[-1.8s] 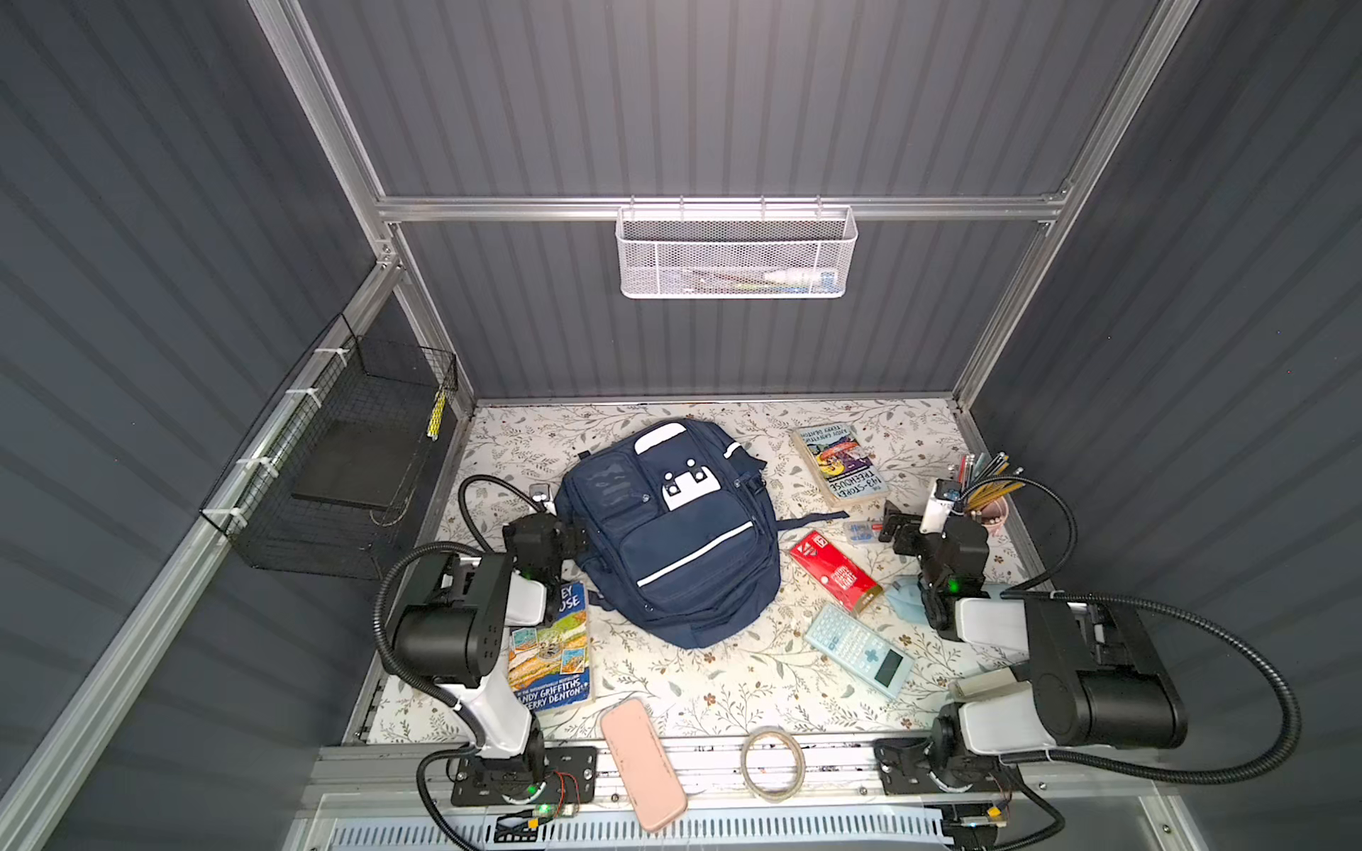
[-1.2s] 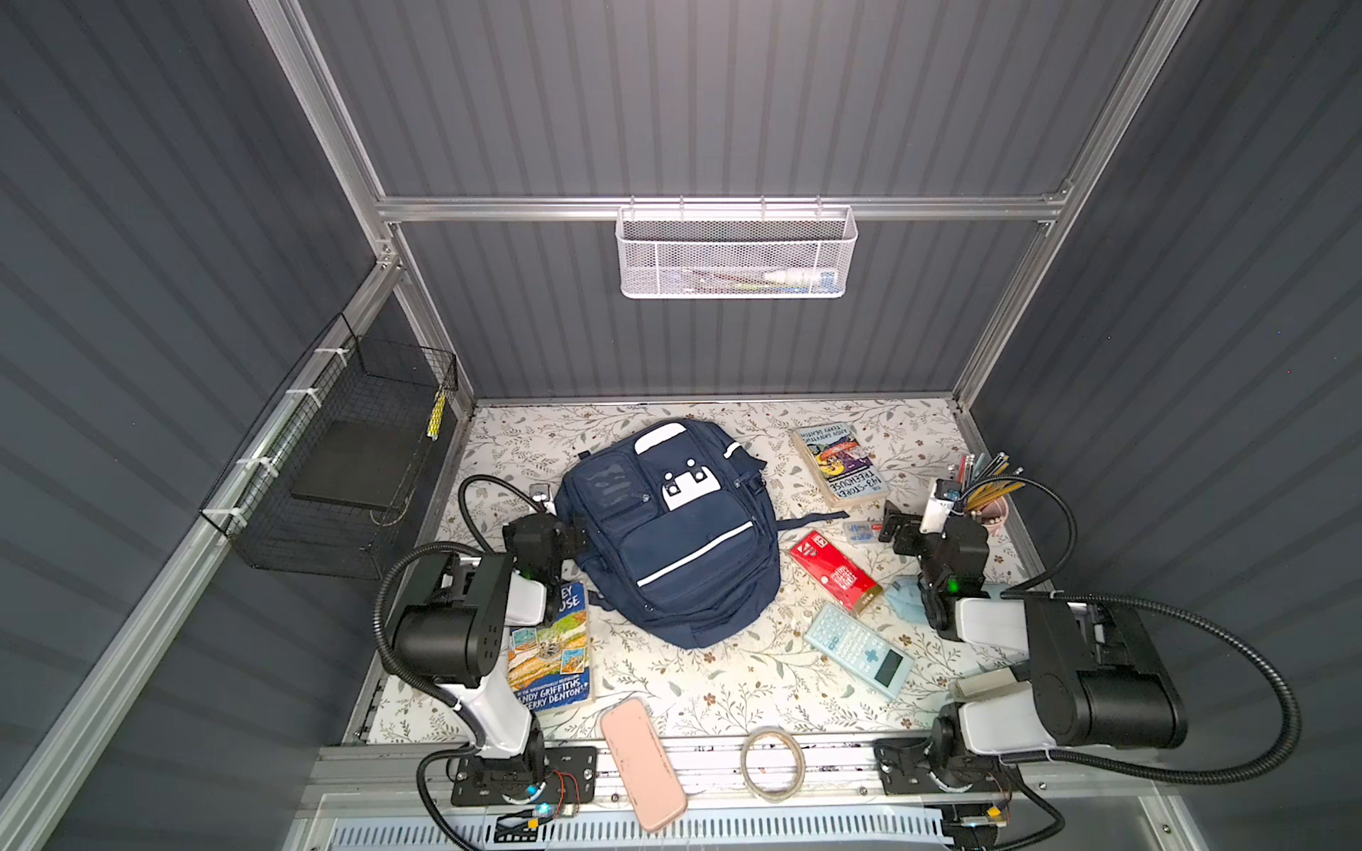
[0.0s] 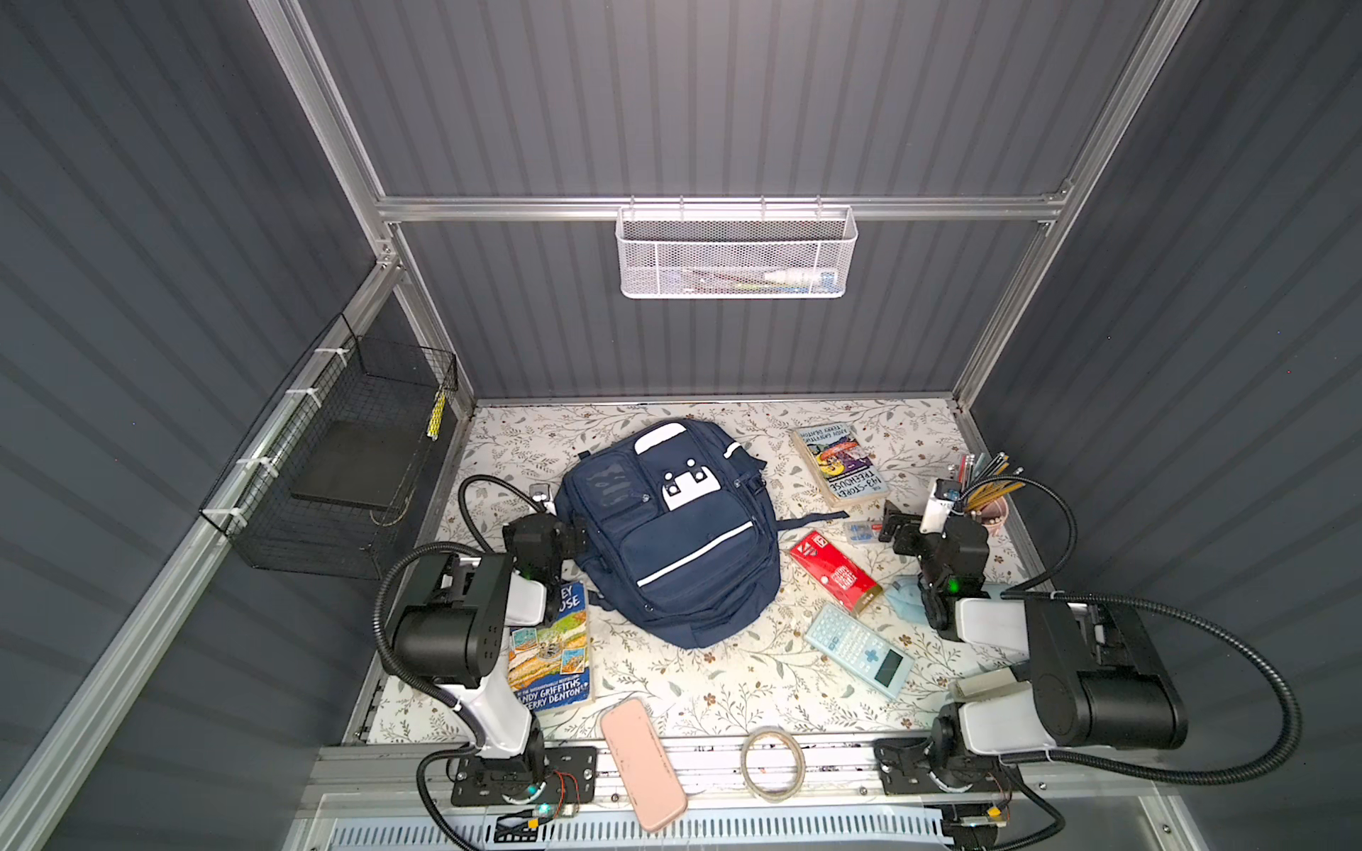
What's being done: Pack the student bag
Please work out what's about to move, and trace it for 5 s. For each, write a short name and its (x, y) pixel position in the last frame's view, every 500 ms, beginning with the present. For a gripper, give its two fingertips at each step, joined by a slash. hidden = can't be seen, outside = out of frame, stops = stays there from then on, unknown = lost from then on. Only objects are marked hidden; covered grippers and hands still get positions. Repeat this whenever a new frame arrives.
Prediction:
navy blue backpack: (673, 530) (673, 530) (677, 530) (679, 526) (677, 522) (668, 519) (670, 517) (675, 515) (680, 508) (684, 502) (689, 502)
robot's left gripper: (526, 519)/(575, 515) (523, 475)/(572, 458) (603, 531)/(637, 512) (608, 519)/(626, 510) (615, 497)/(626, 492) (625, 464)/(648, 455) (615, 473)/(648, 458) (624, 536)/(638, 530) (639, 495)/(650, 490) (623, 486)/(656, 470) (648, 552)/(671, 539)
robot's right gripper: (885, 504)/(936, 509) (894, 470)/(942, 477) (779, 493)/(816, 500) (744, 461)/(765, 463) (762, 484)/(768, 484) (747, 514)/(762, 515) (764, 487)/(795, 480) (765, 489)/(770, 489) (775, 519)/(787, 520) (766, 530)/(788, 507) (756, 560)/(763, 531)

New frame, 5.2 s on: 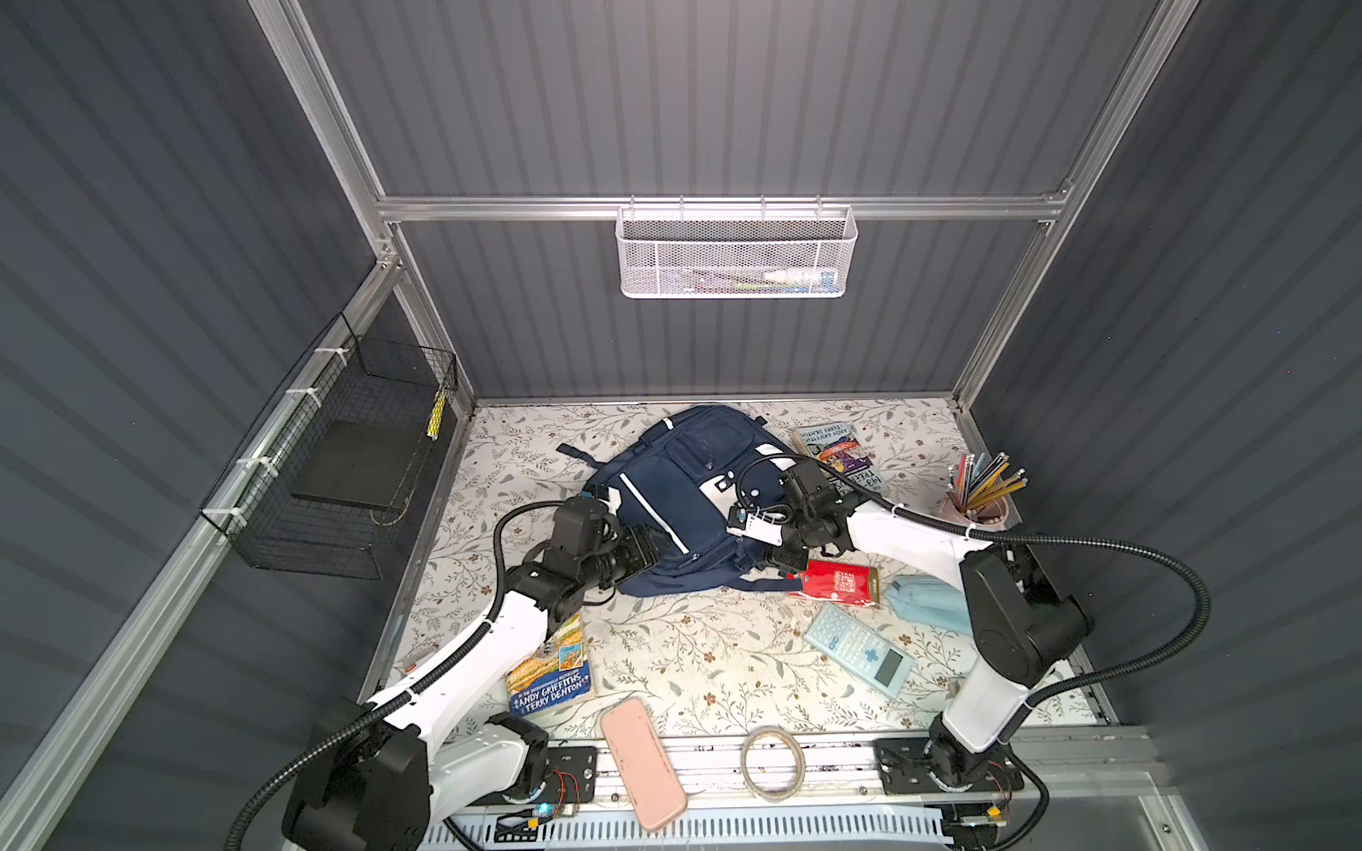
navy blue backpack: (689, 502) (689, 502) (673, 491) (666, 495) (662, 496) (663, 497) (671, 494) (683, 497) (694, 500) (701, 498) (706, 496)
robot's left gripper: (650, 551)/(671, 539) (653, 550)/(672, 539) (697, 561)/(712, 559) (709, 576)/(736, 577) (727, 548)/(741, 549) (717, 557)/(719, 557) (685, 559)/(686, 559) (694, 580)/(695, 580) (723, 579)/(724, 579) (711, 572)/(712, 572) (665, 552)/(666, 552)
robot's right gripper: (759, 565)/(764, 536) (759, 554)/(759, 553) (743, 530)/(743, 529) (742, 534)/(742, 533) (741, 536)/(741, 535) (745, 536)/(745, 535) (751, 530)/(751, 530) (763, 529)/(766, 523) (735, 579)/(743, 547) (739, 558)/(740, 556) (756, 538)/(756, 536)

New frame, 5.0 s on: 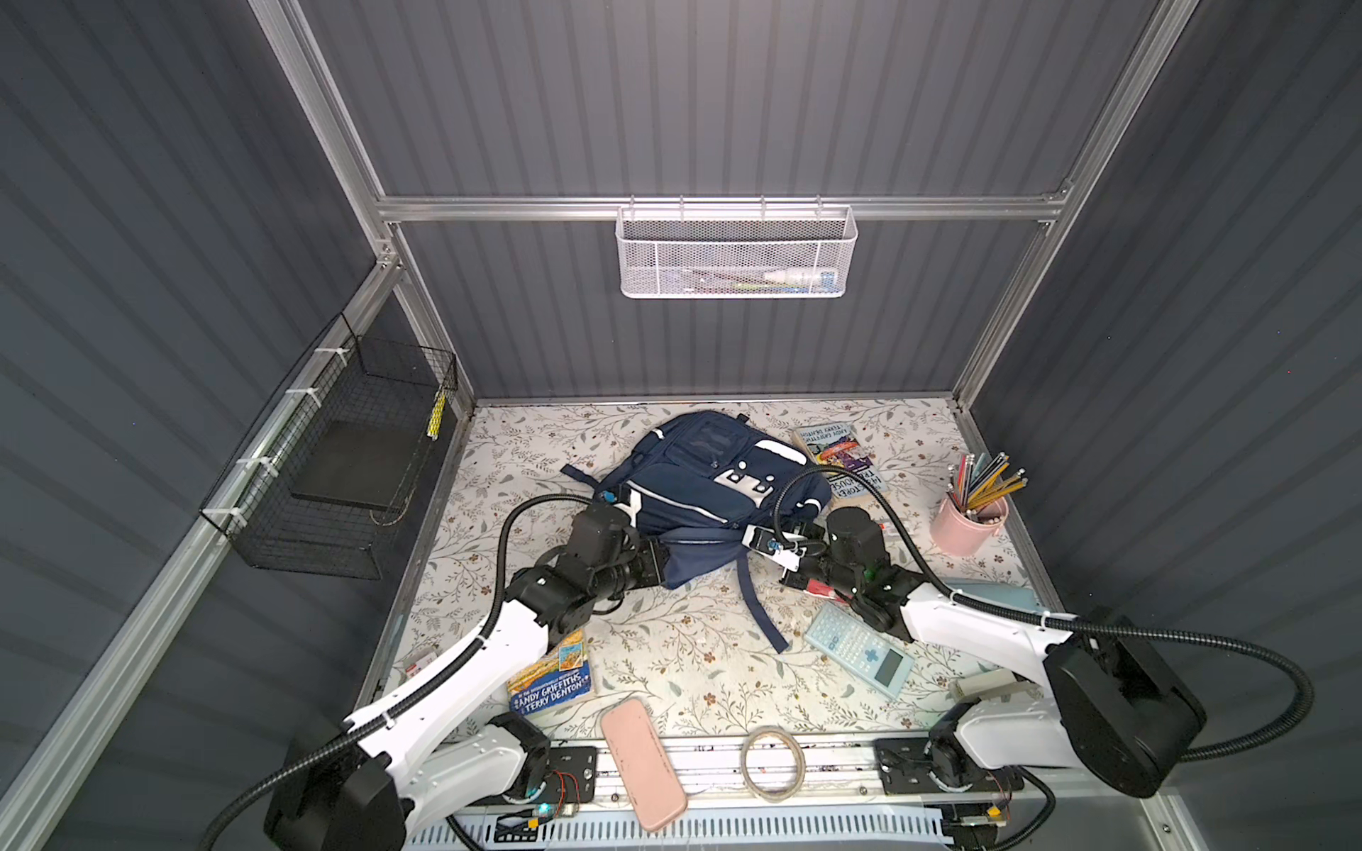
robot's left gripper: (665, 552)/(666, 552) (700, 584)/(701, 584) (715, 588)/(716, 588) (715, 584)/(716, 583) (685, 571)/(686, 570) (671, 573)/(672, 573) (707, 594)/(708, 593) (693, 581)/(694, 581) (679, 564)/(680, 563) (677, 577)/(678, 577) (698, 586)/(699, 586)
robot's right gripper: (756, 539)/(756, 538) (757, 536)/(767, 514) (729, 585)/(736, 555) (728, 570)/(728, 569) (758, 561)/(758, 560) (766, 564)/(773, 547) (724, 597)/(731, 568) (729, 583)/(729, 581) (744, 573)/(745, 572) (745, 555)/(746, 552) (733, 591)/(741, 559)

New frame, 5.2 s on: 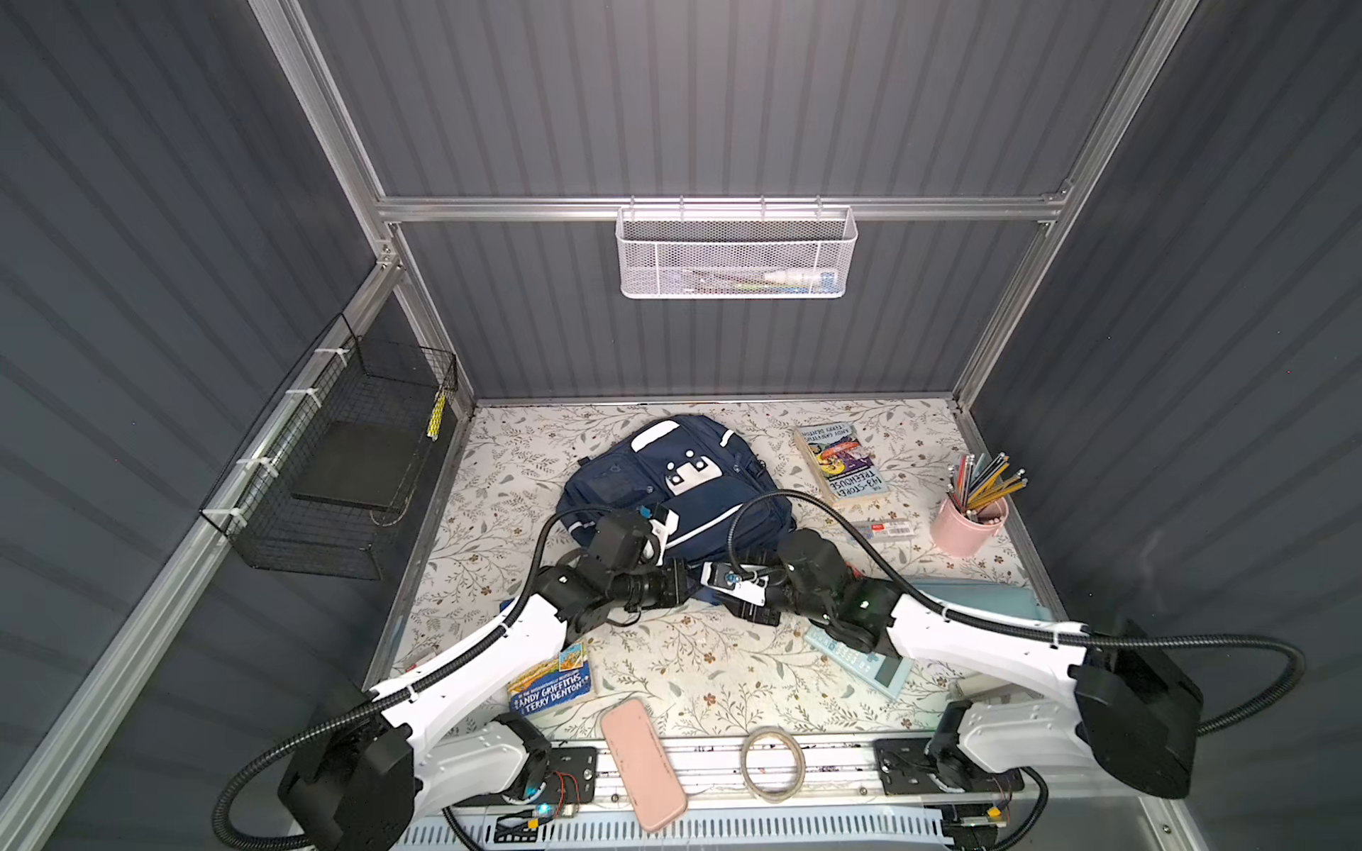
robot's left gripper: (701, 583)/(702, 583) (693, 581)/(694, 581) (641, 561)/(641, 561) (608, 548)/(609, 548) (596, 544)/(605, 539) (590, 533)/(632, 516) (684, 538)/(720, 549) (697, 534)/(740, 558) (725, 546)/(725, 546) (717, 520)/(718, 521) (722, 526)/(723, 526)
robot's right gripper: (715, 596)/(722, 563) (713, 579)/(714, 577) (720, 571)/(721, 569) (736, 567)/(737, 565) (730, 570)/(730, 568) (710, 598)/(715, 566) (779, 525)/(830, 507) (811, 551)/(860, 547) (817, 558)/(865, 558) (836, 482)/(887, 491) (839, 461)/(886, 469)

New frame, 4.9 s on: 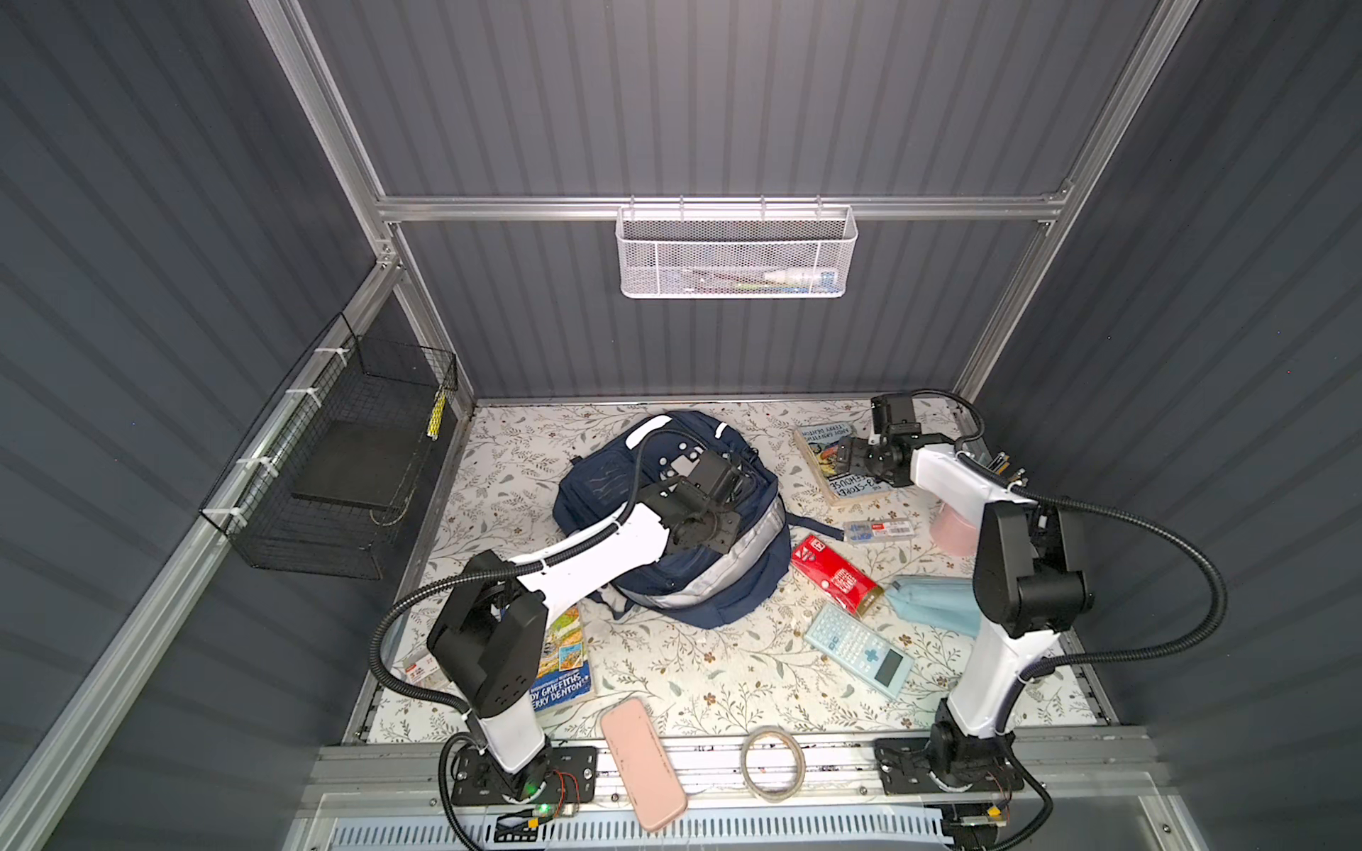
143-Storey Treehouse paperback: (838, 462) (838, 462) (838, 462) (838, 462) (838, 464) (833, 468) (823, 479) (818, 485) (820, 485) (819, 484) (809, 491)
robot's right gripper: (838, 459)/(886, 467) (830, 461)/(875, 467) (832, 477)/(874, 480) (834, 481)/(878, 484) (836, 476)/(876, 477) (833, 488)/(864, 487) (824, 493)/(863, 494) (768, 468)/(809, 468) (781, 486)/(820, 482) (798, 477)/(802, 477) (827, 448)/(830, 448)

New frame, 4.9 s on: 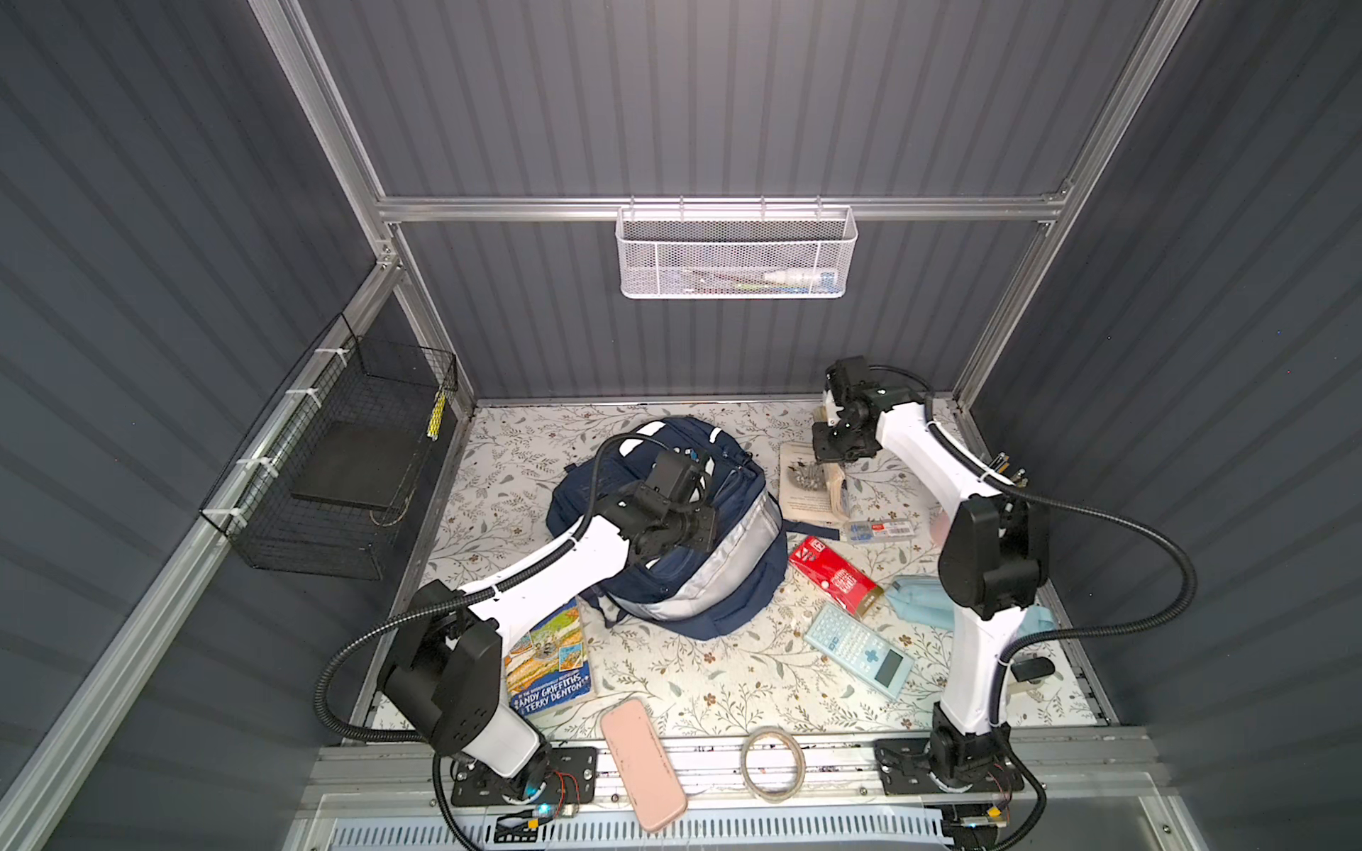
143-Storey Treehouse paperback: (813, 483) (795, 523) (776, 562) (757, 561) (746, 558) (737, 562) (721, 565) (711, 566) (711, 566) (719, 562) hidden
robot's left gripper: (707, 522)/(708, 522) (702, 511)/(703, 511) (714, 487)/(714, 487) stops
robot's right gripper: (822, 456)/(826, 456) (845, 435)/(849, 435) (799, 539)/(803, 538) (720, 531)/(743, 528) (768, 530)/(804, 537) (755, 527)/(766, 530) (748, 517)/(760, 520) (717, 592)/(724, 593) (716, 598)/(721, 598) (735, 602)/(740, 603) (730, 559)/(740, 559)

